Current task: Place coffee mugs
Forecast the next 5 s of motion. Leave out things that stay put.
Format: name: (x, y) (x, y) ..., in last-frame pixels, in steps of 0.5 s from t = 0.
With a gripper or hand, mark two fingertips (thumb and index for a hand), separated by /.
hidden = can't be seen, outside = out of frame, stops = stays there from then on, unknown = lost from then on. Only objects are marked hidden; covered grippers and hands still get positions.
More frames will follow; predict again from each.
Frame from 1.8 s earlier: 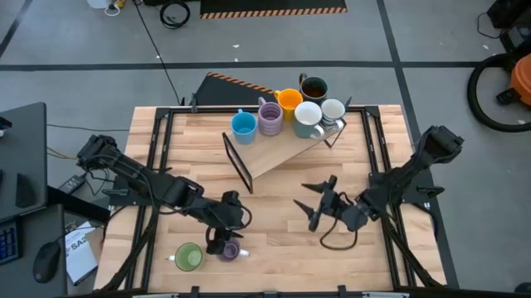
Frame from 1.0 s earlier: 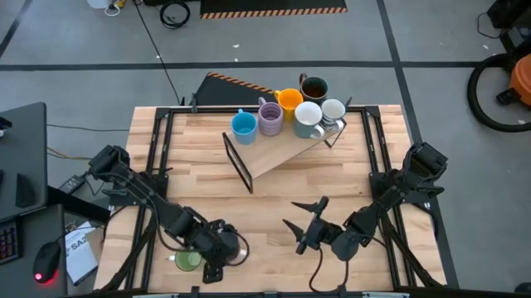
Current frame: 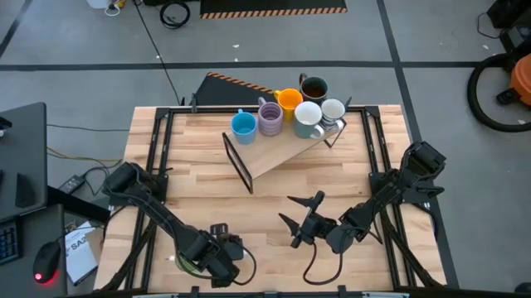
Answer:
smooth purple mug with white handle: (231, 251) (232, 249) (239, 241) (259, 215) (276, 182) (279, 149) (285, 139) (288, 145) (278, 138) (275, 139) (280, 138)
robot's left gripper: (231, 253)/(231, 262) (230, 252)/(229, 258) (235, 253)/(235, 253) (257, 224)/(256, 225) (270, 191)/(270, 191) (276, 157)/(276, 158) (278, 149)/(277, 150) (281, 154)/(280, 154) (275, 149)/(275, 150) (273, 148)/(272, 149) (277, 143)/(274, 148)
robot's right gripper: (279, 213)/(287, 196) (279, 216)/(287, 199) (283, 219)/(292, 202) (293, 219)/(301, 203) (299, 221)/(306, 205) (302, 212)/(311, 197) (306, 206)/(315, 191) stops

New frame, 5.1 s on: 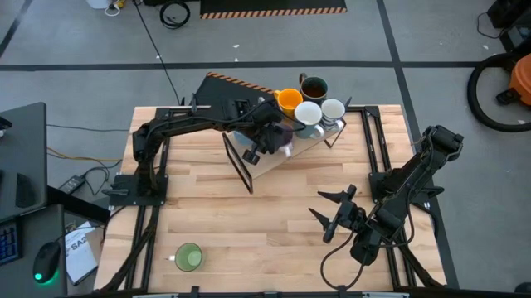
green mug with white handle: (188, 257) (188, 257) (188, 257) (188, 257) (188, 257) (188, 257) (188, 257) (188, 257) (188, 257) (189, 256) (200, 251)
robot's left gripper: (277, 143)/(274, 149) (281, 141)/(278, 147) (283, 137)/(280, 143) (284, 134)/(282, 140) (277, 134)/(275, 141) (245, 197)/(243, 204) (210, 238)/(209, 245) (183, 264)/(181, 271) (179, 268)/(174, 274) (183, 263)/(178, 268) (190, 265)/(189, 266)
robot's right gripper: (309, 208)/(318, 192) (309, 208)/(318, 192) (309, 208)/(318, 192) (309, 208)/(318, 192) (310, 208)/(319, 192) (308, 198)/(318, 183) (300, 192)/(310, 176) (291, 186)/(300, 171) (285, 189)/(292, 173) stops

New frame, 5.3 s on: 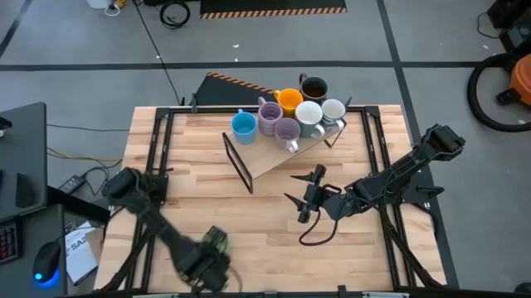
green mug with white handle: (214, 245) (231, 230) (248, 215) (253, 211) (255, 211) (255, 211) (255, 211) (256, 211) (263, 210) (273, 199) (270, 169)
robot's left gripper: (209, 256)/(209, 256) (241, 227)/(241, 228) (251, 220)/(251, 221) (254, 219)/(254, 221) (260, 217)/(261, 226) (245, 209)/(241, 216) (245, 212)/(239, 217) (252, 215)/(245, 220) (252, 220)/(251, 221) (267, 210)/(267, 211) (264, 176)/(264, 177)
robot's right gripper: (284, 193)/(290, 176) (288, 200)/(293, 183) (294, 211)/(299, 193) (298, 216)/(303, 199) (299, 216)/(304, 199) (299, 216)/(304, 199) (299, 216)/(304, 199) (299, 216)/(304, 199) (297, 217)/(303, 200) (302, 221)/(307, 204) (305, 220)/(311, 203)

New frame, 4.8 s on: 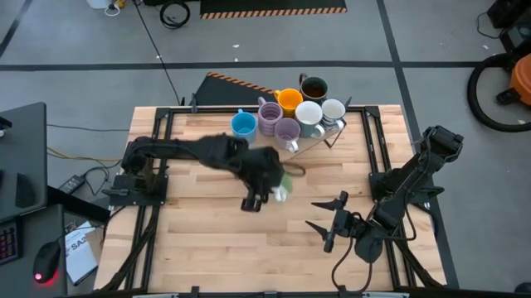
green mug with white handle: (280, 185) (256, 147) (258, 150) (259, 150) (260, 150) (260, 150) (261, 150) (261, 150) (261, 150) (261, 150) hidden
robot's left gripper: (274, 192)/(273, 193) (257, 159)/(257, 160) (258, 163)/(258, 164) (260, 159)/(260, 160) (259, 159)/(260, 161) (261, 157)/(262, 162) (261, 156)/(262, 161) (262, 155)/(263, 160) (262, 155)/(264, 164) (264, 149)/(266, 160) (272, 163)/(272, 174)

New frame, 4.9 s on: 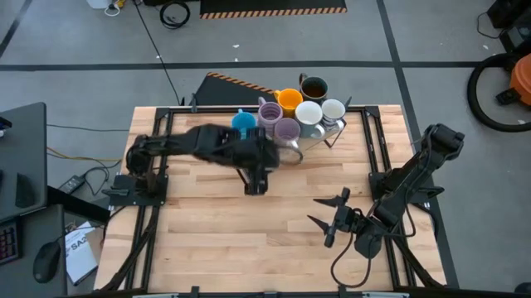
robot's left gripper: (272, 156)/(272, 168) (272, 183)/(271, 194) (264, 200)/(262, 210) (247, 194)/(246, 204) (231, 187)/(230, 196) (216, 181)/(215, 190) (208, 177)/(208, 186) (202, 176)/(202, 184) (202, 177)/(201, 181) (204, 183)/(204, 183) (204, 185)/(204, 185)
robot's right gripper: (307, 215)/(313, 200) (313, 202)/(317, 191) (321, 187)/(325, 177) (331, 174)/(333, 165) (344, 158)/(346, 150) (358, 143)/(359, 135) (362, 131)/(366, 125) (358, 142)/(358, 136) (352, 168)/(351, 159) (351, 167)/(350, 157) (343, 161)/(342, 152)

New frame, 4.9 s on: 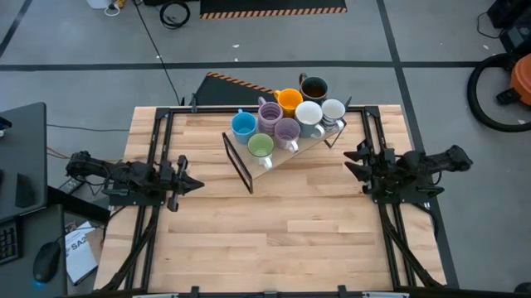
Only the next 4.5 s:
human hand: outside outside outside outside outside outside outside (6, 290)/(13, 281) (18, 276)/(29, 263) (28, 264)/(41, 249)
robot's right gripper: (345, 163)/(344, 153) (341, 156)/(340, 147) (339, 159)/(337, 151) (336, 164)/(334, 155) stops

